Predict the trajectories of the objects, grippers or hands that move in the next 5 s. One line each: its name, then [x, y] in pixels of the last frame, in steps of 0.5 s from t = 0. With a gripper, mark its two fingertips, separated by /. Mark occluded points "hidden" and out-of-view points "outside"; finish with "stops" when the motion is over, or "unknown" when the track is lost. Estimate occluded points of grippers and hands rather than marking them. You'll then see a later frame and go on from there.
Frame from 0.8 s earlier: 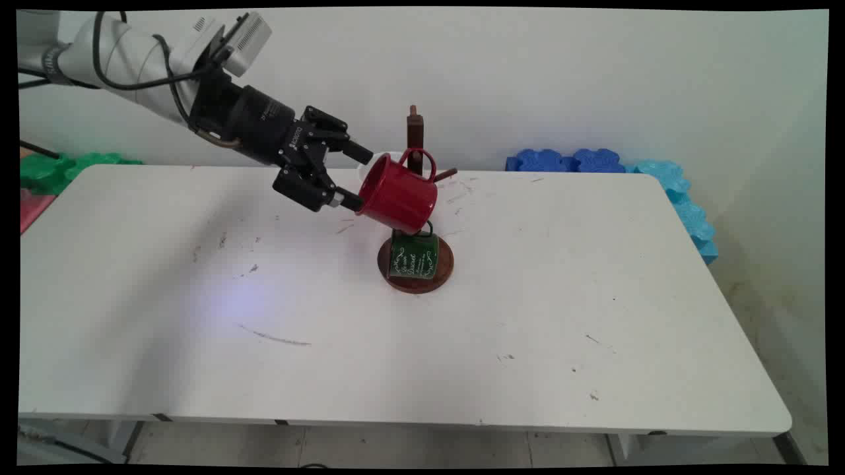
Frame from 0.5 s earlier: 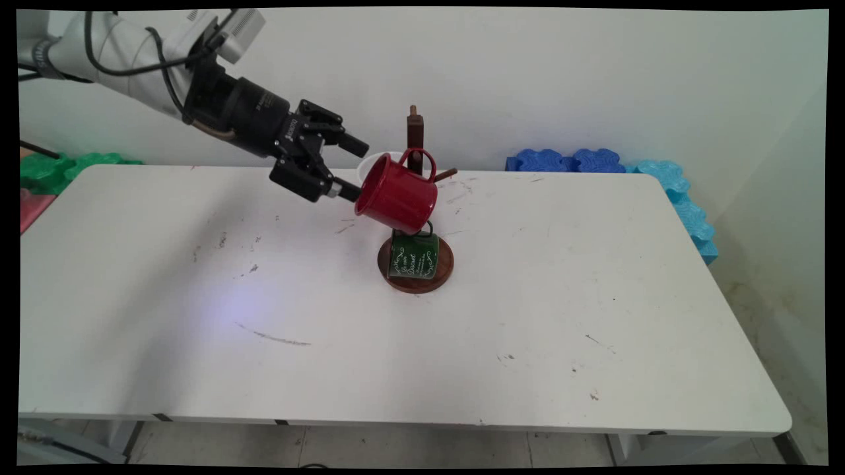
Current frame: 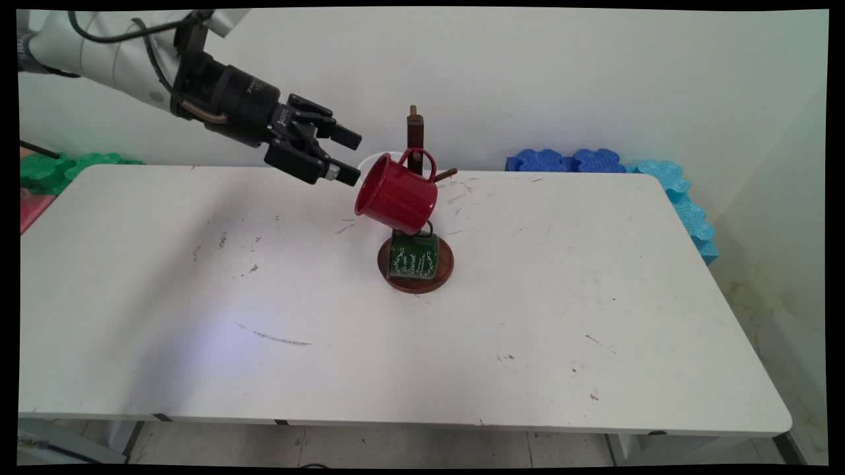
red mug: [397, 193] [397, 193] [397, 193] [397, 193] [397, 193] [397, 193] [408, 195] [411, 195] [413, 195] [416, 200] [412, 211]
black robot gripper: [357, 178]/[359, 142] [358, 178]/[355, 152] [367, 186]/[361, 164] [377, 195]/[367, 176] [386, 204]/[375, 185] [395, 206]/[390, 197] [398, 200]/[394, 194] [400, 199]/[396, 193] [401, 198]/[398, 193] [400, 200]/[398, 194] [391, 205]/[389, 200]

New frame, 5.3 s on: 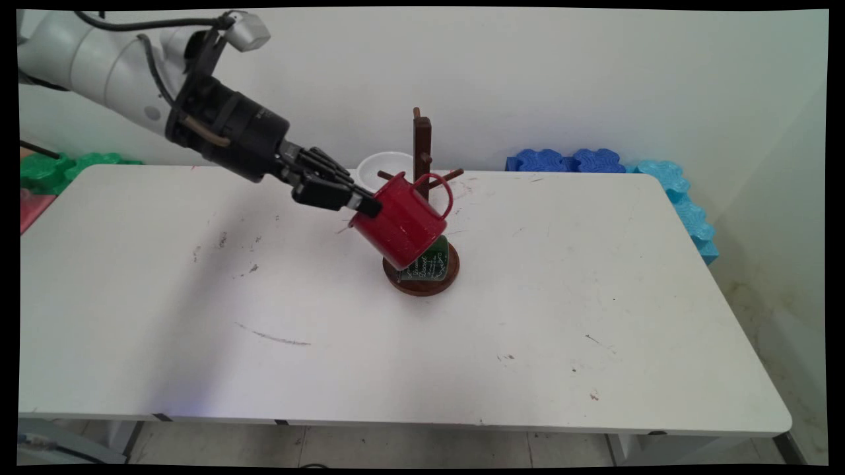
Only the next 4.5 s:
red mug: [400, 220] [369, 224] [334, 224] [310, 214] [302, 205] [311, 202] [319, 200] [321, 203] stops
black robot gripper: [379, 210]/[376, 205] [348, 216]/[348, 209] [313, 218]/[313, 211] [292, 210]/[291, 204] [288, 205]/[287, 199] [297, 203]/[296, 198] [305, 203]/[304, 197] [307, 207]/[306, 202] [308, 213]/[307, 203] [306, 218]/[304, 195]

